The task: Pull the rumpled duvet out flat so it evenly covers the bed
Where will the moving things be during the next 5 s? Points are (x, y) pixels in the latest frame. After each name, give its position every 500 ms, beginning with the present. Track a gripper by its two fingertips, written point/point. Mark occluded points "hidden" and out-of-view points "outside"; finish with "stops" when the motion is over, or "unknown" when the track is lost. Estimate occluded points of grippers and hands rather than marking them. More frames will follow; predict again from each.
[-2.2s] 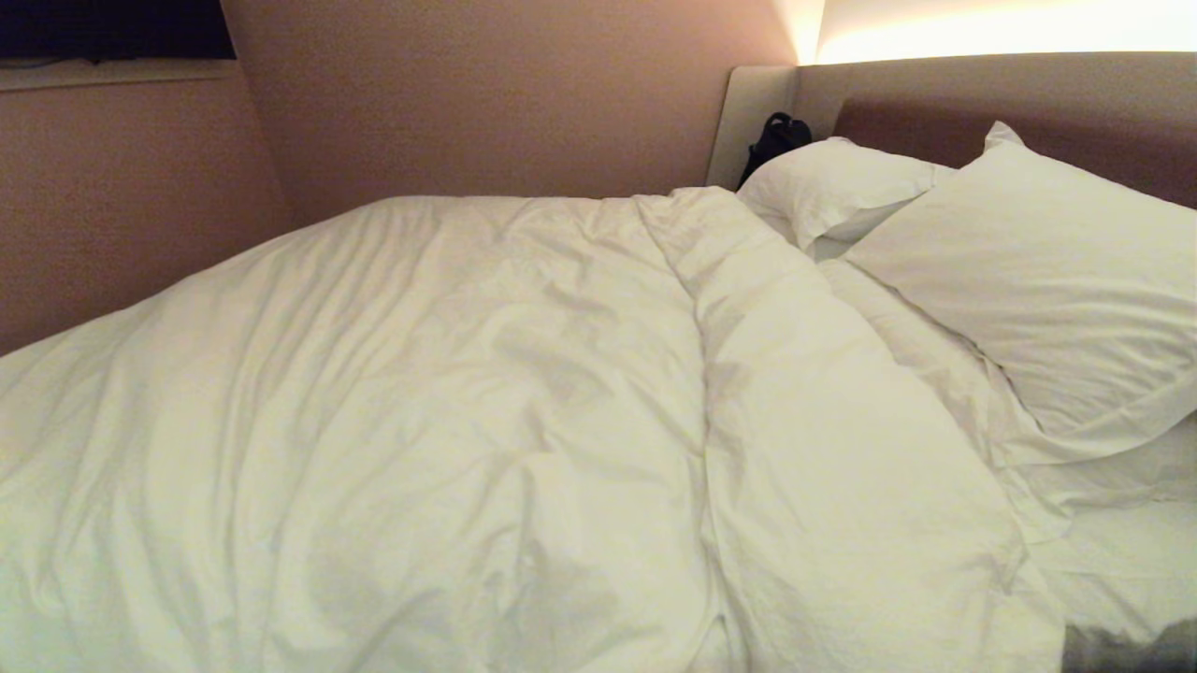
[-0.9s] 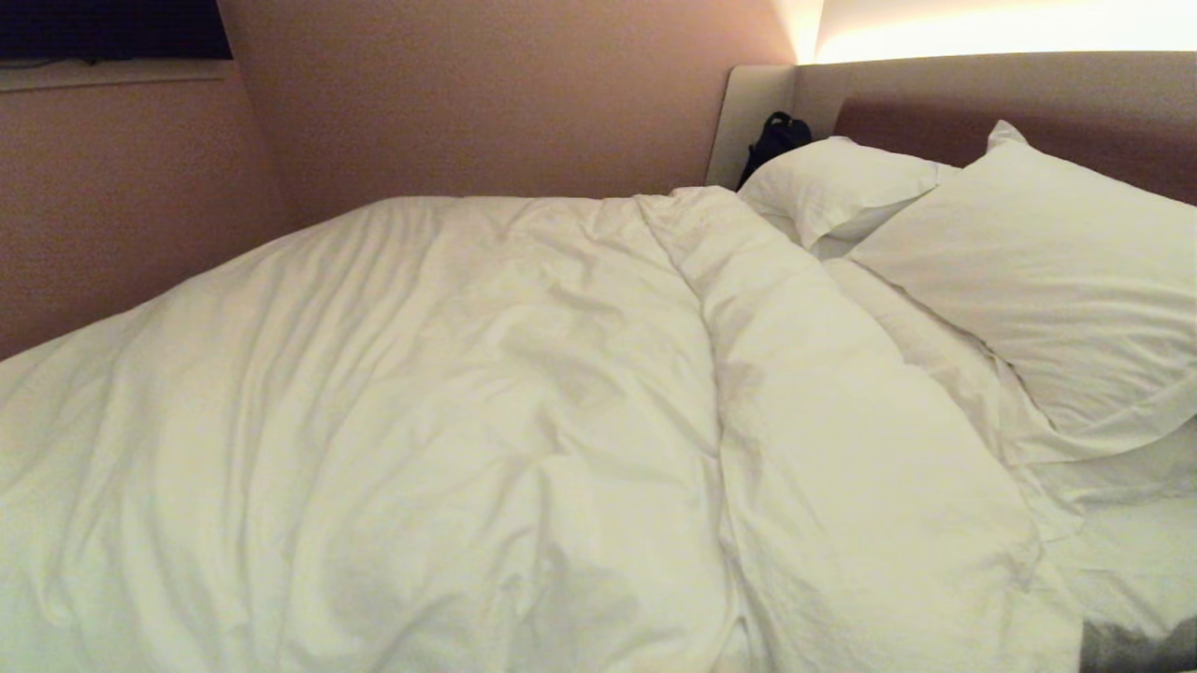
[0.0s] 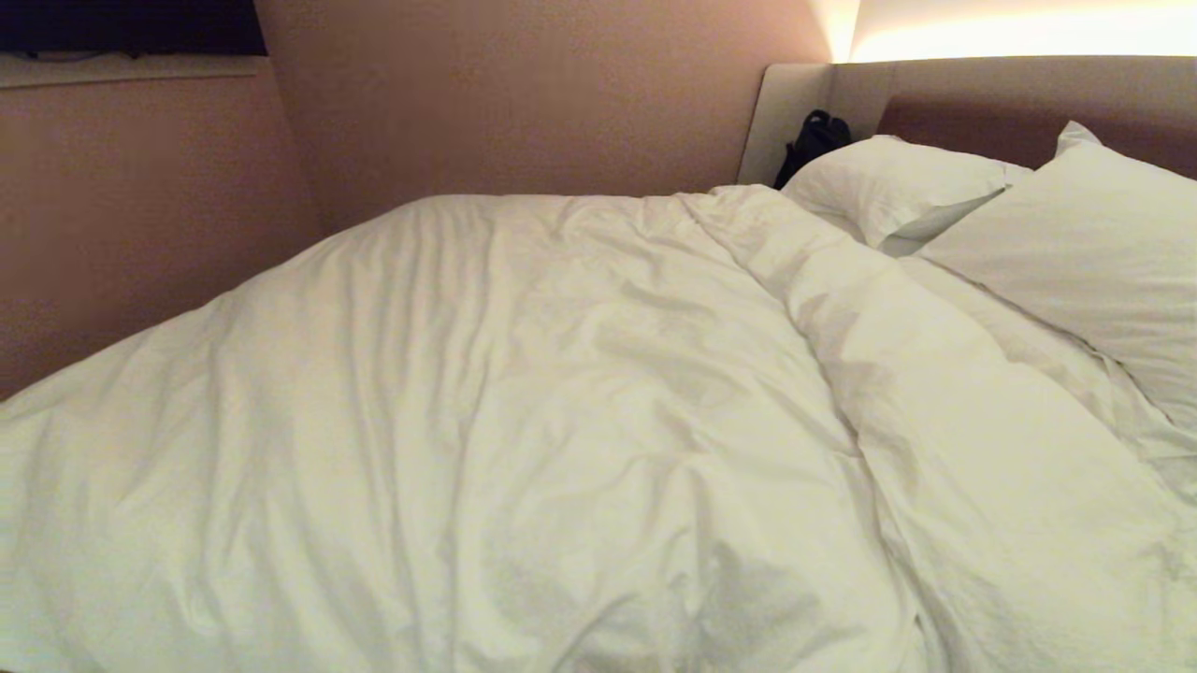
white duvet: (613, 452) (640, 451) (660, 451) (685, 450) (713, 448) (745, 444) (777, 442) (789, 441) stops
robot's left gripper: outside outside outside outside outside outside outside outside outside (156, 633)/(159, 632) (311, 531)/(313, 530)

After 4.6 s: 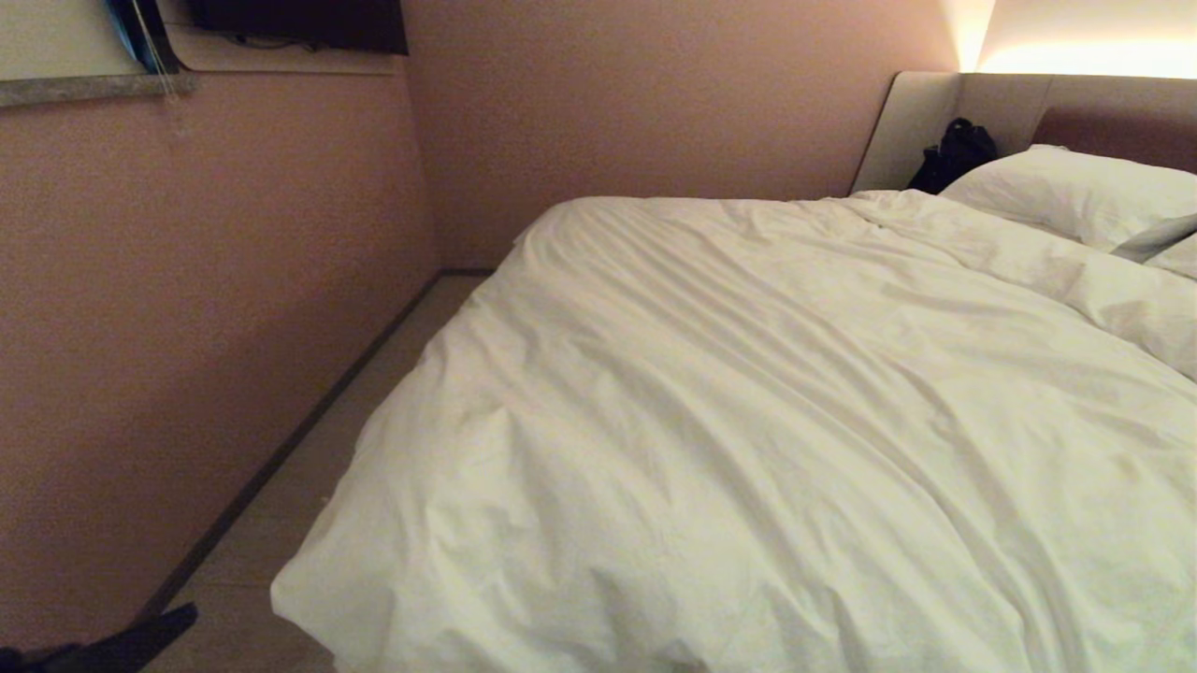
robot's left gripper: (197, 605)/(200, 605) (328, 518)/(330, 517) (346, 511)/(371, 498) (350, 507)/(401, 476) (366, 512)/(422, 478) (368, 520)/(428, 484) (386, 513)/(419, 494) (409, 506)/(411, 505) (374, 513)/(376, 513) (338, 532)/(340, 531) (333, 521)/(336, 520)

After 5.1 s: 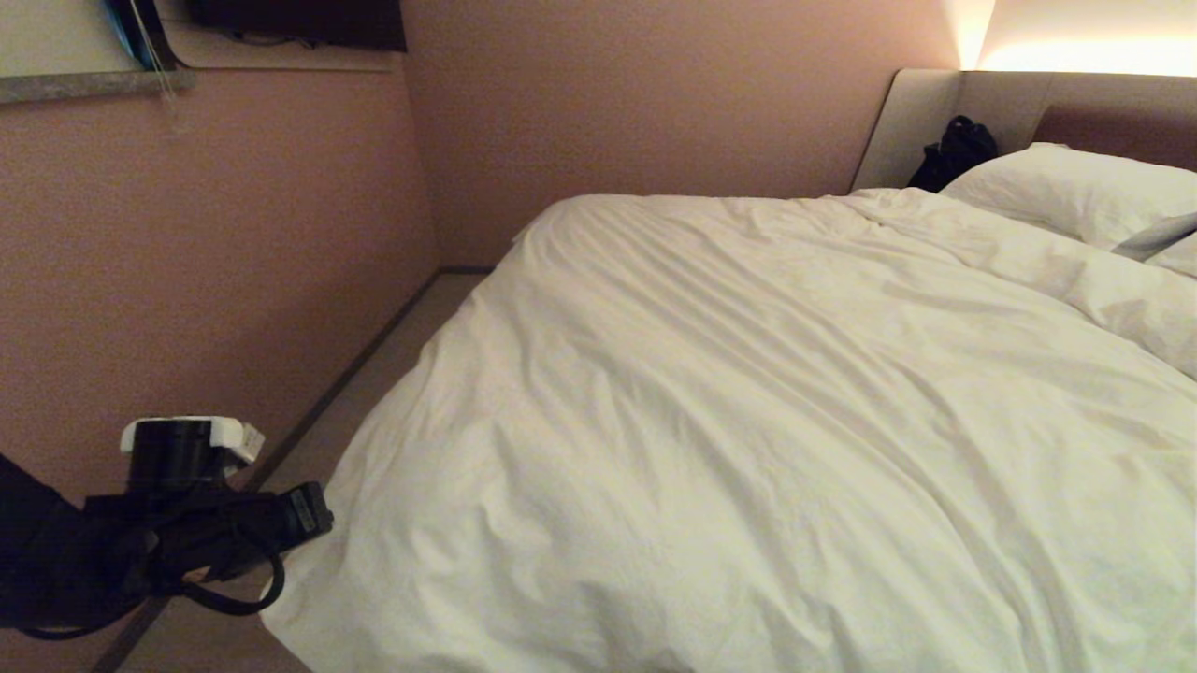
robot's left gripper: (335, 515)/(337, 514) (338, 494)/(376, 475) (364, 512)/(420, 490) (370, 524)/(436, 506) (374, 525)/(440, 506) (396, 519)/(416, 513) (399, 522)/(401, 521) (367, 533)/(370, 532) (338, 541)/(341, 540) (313, 528)/(316, 526) (283, 516)/(286, 515)

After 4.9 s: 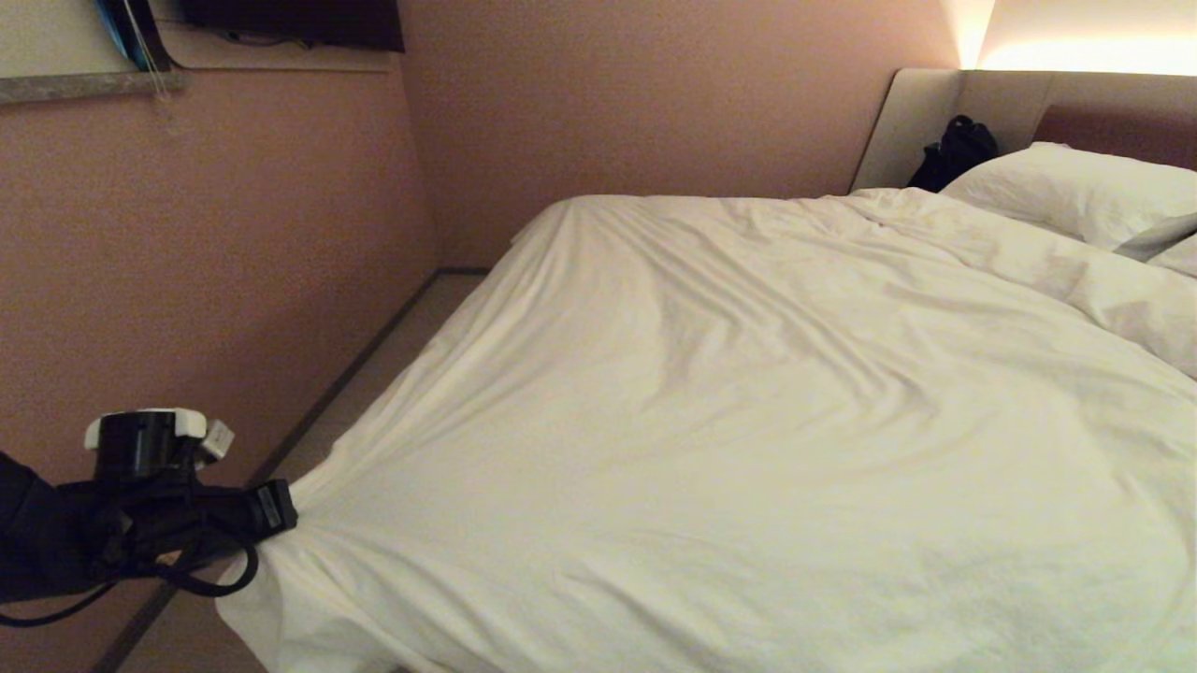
robot's left gripper: (287, 516)/(290, 515) (273, 519)/(276, 517) (267, 521)/(270, 520) (278, 521)/(285, 518) (290, 516)/(342, 496) (243, 474)/(319, 445) (138, 456)/(230, 418) (63, 448)/(69, 446) outside outside outside

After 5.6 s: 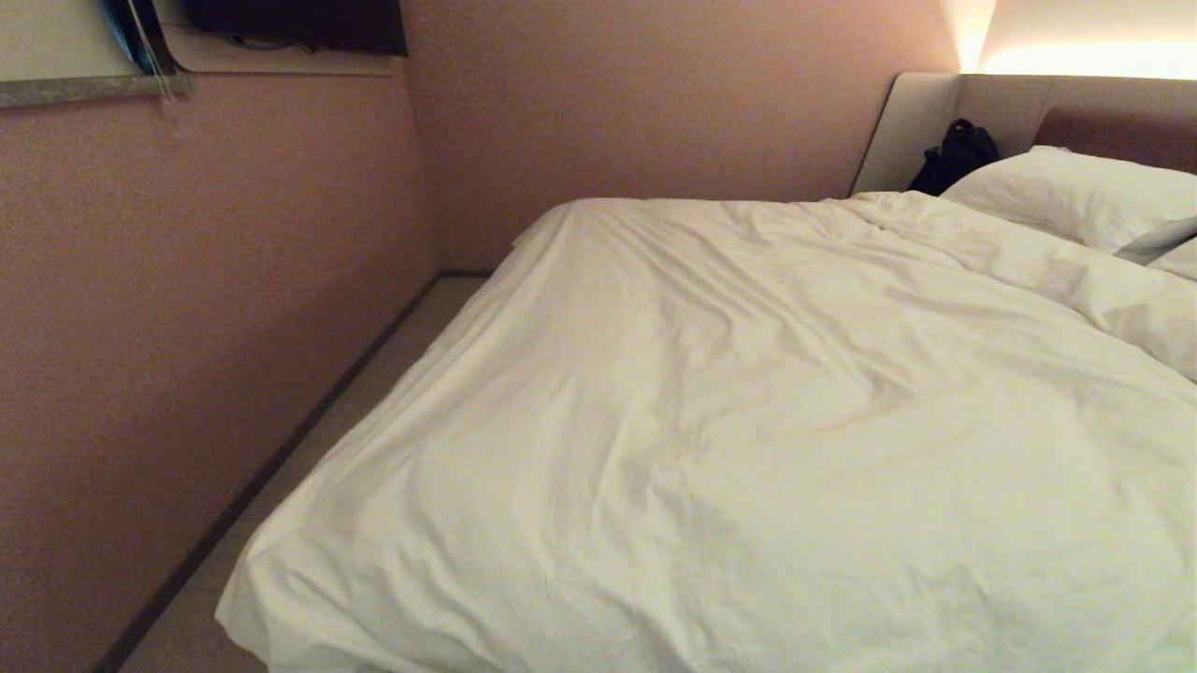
white duvet: (771, 445) (771, 445) (771, 445) (773, 445) (785, 445) (821, 445) (854, 442) (883, 438) (903, 434) (903, 434) (903, 414)

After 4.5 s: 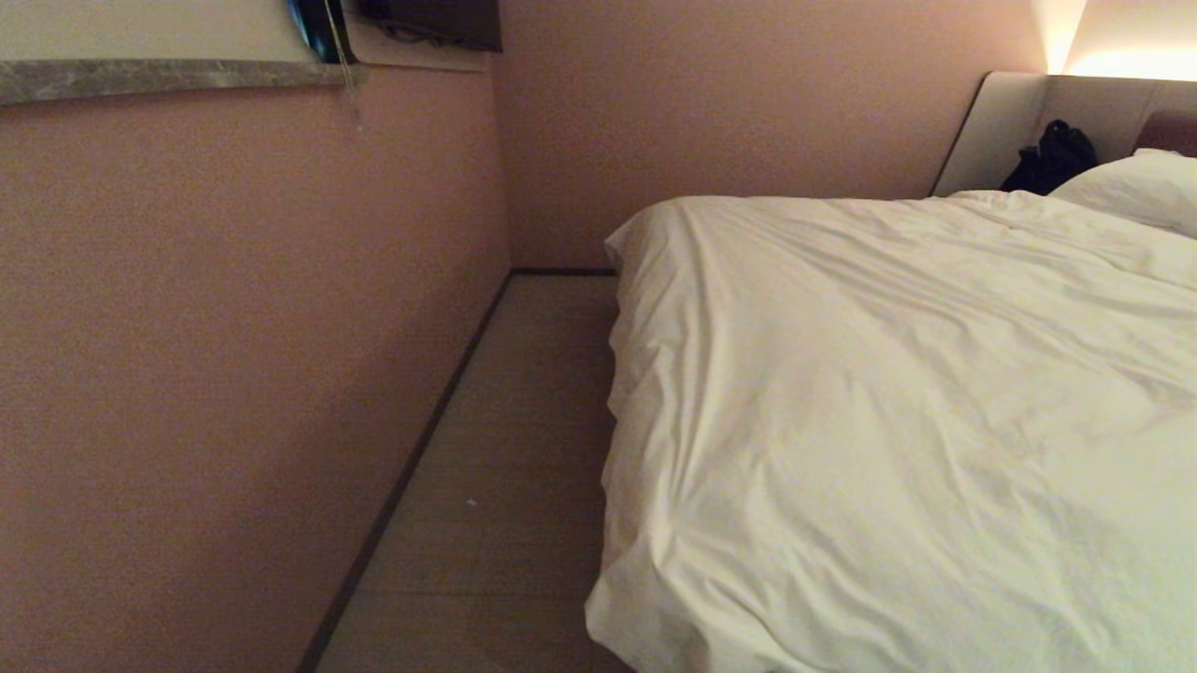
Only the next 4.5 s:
white duvet: (903, 434) (903, 413) (902, 392) (898, 378) stops

